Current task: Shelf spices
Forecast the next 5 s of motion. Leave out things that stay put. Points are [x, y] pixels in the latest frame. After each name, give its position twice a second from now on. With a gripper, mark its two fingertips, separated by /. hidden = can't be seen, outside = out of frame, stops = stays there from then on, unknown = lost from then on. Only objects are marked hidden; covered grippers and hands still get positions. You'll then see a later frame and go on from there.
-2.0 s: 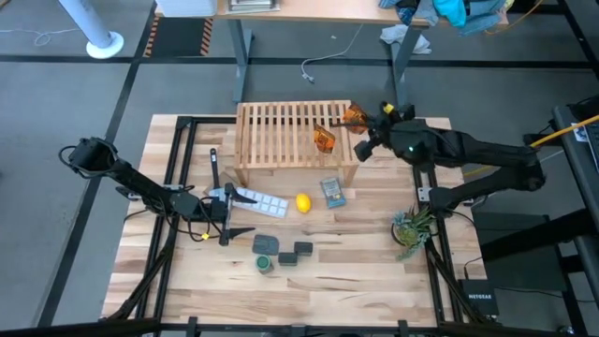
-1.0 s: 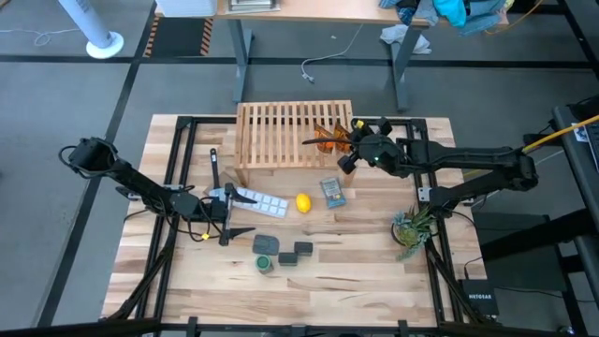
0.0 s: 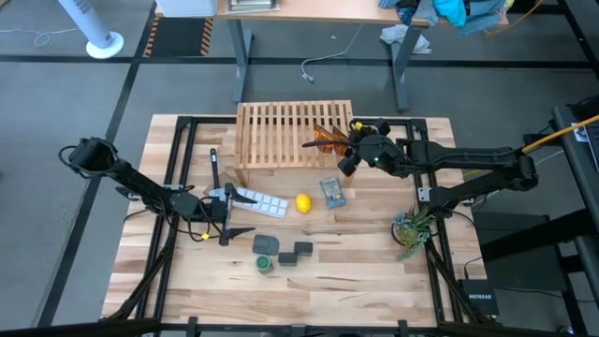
robot's left gripper: [258, 204]/[256, 228] [258, 204]/[256, 228] [258, 209]/[254, 233] [258, 209]/[254, 233] [258, 209]/[254, 233] [259, 209]/[254, 232] [251, 240]/[243, 260] [247, 246]/[245, 267] [263, 254]/[265, 276] [270, 253]/[273, 271] [271, 253]/[273, 264]
robot's right gripper: [342, 141]/[351, 132] [335, 137]/[347, 125] [328, 171]/[332, 155] [337, 245]/[338, 225] [333, 262]/[339, 246] [326, 262]/[333, 248] [323, 266]/[330, 252] stops

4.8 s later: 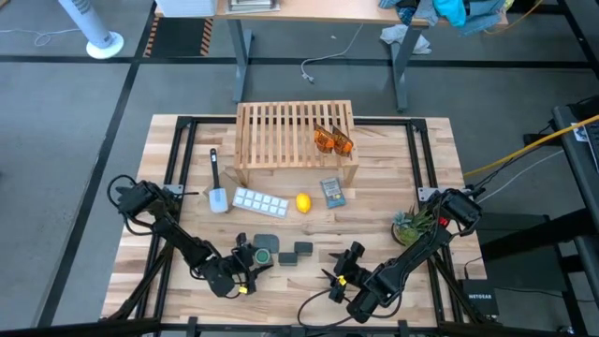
green-lidded spice jar: [263, 257] [259, 256] [269, 215] [279, 174] [287, 141] [292, 138] [294, 134] stops
robot's left gripper: [271, 254]/[273, 264] [271, 246]/[272, 258] [274, 193]/[276, 206] [279, 153]/[280, 164] [300, 137]/[300, 148] [301, 133]/[301, 143] [301, 128]/[303, 144] [304, 120]/[306, 137] [274, 129]/[274, 149] [250, 199]/[248, 219] [257, 232]/[257, 251]
robot's right gripper: [322, 268]/[329, 254] [321, 268]/[328, 254] [317, 270]/[325, 256] [315, 266]/[323, 252] [311, 260]/[320, 247] [310, 262]/[319, 249] [310, 262]/[319, 249] [310, 262]/[319, 249] [311, 264]/[319, 251] [316, 277]/[322, 263] [324, 290]/[329, 275]

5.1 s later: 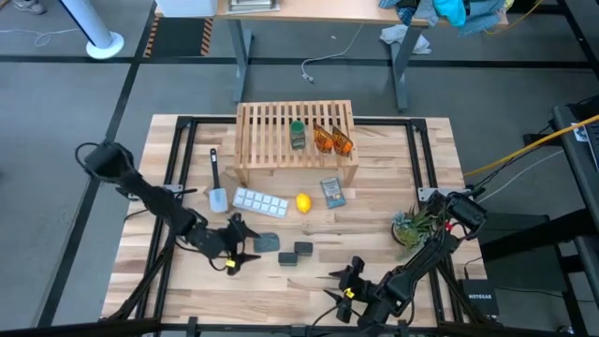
dark green spice tin: [287, 258] [287, 258] [287, 258] [287, 257] [290, 258] [285, 239] [273, 189] [267, 148] [271, 140] [274, 132] [275, 131]
robot's left gripper: [260, 237]/[261, 255] [273, 245]/[274, 264] [283, 246]/[283, 265] [285, 247]/[285, 262] [286, 255]/[285, 261] [284, 248]/[283, 254] [263, 180]/[264, 186] [258, 141]/[260, 147] [263, 127]/[265, 132] [269, 126]/[271, 131] [268, 124]/[272, 133]

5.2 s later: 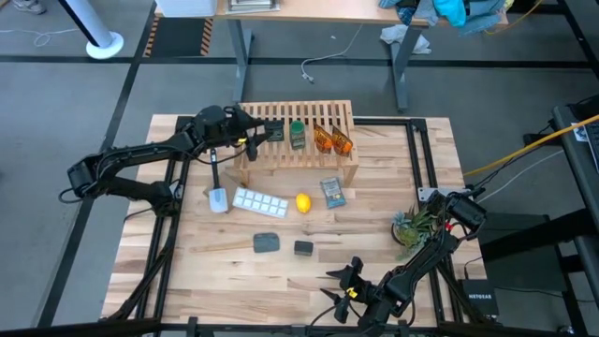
robot's left gripper: [268, 123]/[273, 133] [262, 114]/[266, 125] [257, 196]/[254, 208] [266, 226]/[265, 239] [280, 237]/[279, 249] [288, 232]/[288, 244] [290, 238]/[288, 251] [292, 234]/[290, 247] [295, 236]/[293, 249] [296, 241]/[293, 253] [302, 242]/[299, 255]

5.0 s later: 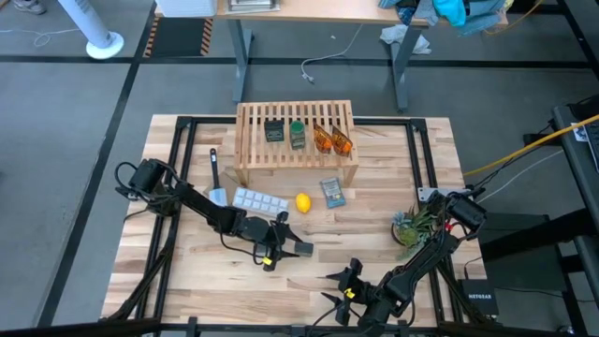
black spice tin: [303, 248] [304, 251] [302, 247] [292, 212] [276, 167] [270, 150] stops
robot's left gripper: [302, 242]/[299, 255] [312, 249]/[308, 261] [311, 250]/[310, 255] [302, 216]/[302, 222] [280, 155]/[281, 160] [271, 144]/[273, 148] [279, 148]/[280, 153] [280, 147]/[282, 152] [279, 144]/[282, 156] [271, 134]/[276, 146] [243, 131]/[247, 144]

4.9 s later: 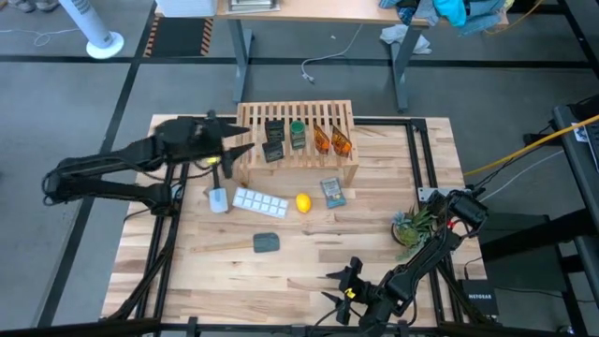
robot's left gripper: [251, 129]/[255, 142] [210, 155]/[212, 167] [206, 167]/[207, 179] [231, 190]/[227, 202] [236, 204]/[232, 216] [236, 207]/[231, 220] [236, 208]/[231, 220] [236, 209]/[232, 221] [238, 202]/[235, 214] [238, 200]/[236, 212] [237, 195]/[235, 208]
robot's right gripper: [321, 291]/[327, 275] [340, 299]/[341, 278] [382, 291]/[387, 269] [359, 264]/[364, 247] [348, 266]/[353, 248] [366, 277]/[365, 254] [377, 252]/[375, 232] [387, 250]/[380, 232] [386, 245]/[381, 227] [367, 228]/[362, 211] [364, 209]/[359, 194]

